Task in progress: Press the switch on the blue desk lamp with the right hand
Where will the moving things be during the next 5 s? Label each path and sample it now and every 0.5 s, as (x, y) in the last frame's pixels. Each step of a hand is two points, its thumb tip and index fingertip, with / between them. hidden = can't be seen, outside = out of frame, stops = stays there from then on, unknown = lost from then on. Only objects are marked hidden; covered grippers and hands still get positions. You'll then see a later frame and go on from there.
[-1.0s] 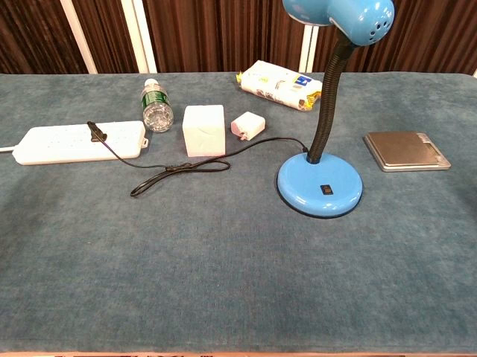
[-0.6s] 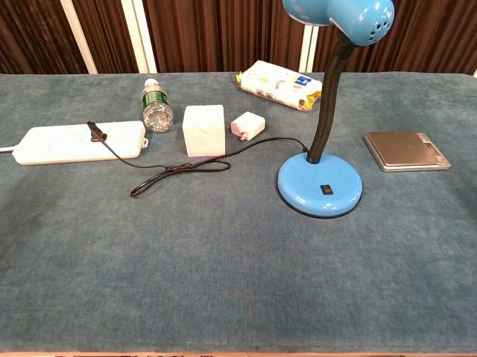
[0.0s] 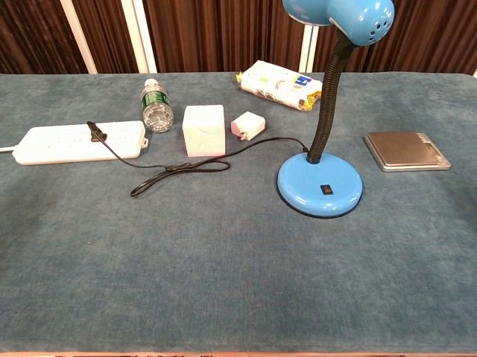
right robot hand: outside outside (411, 184)/(366, 138) (367, 213)/(327, 169) (357, 223)/(322, 182) (356, 225)/(322, 187) (358, 230)/(323, 189) (360, 232)/(323, 190) (393, 198)/(366, 158) (476, 163)/(465, 115) outside

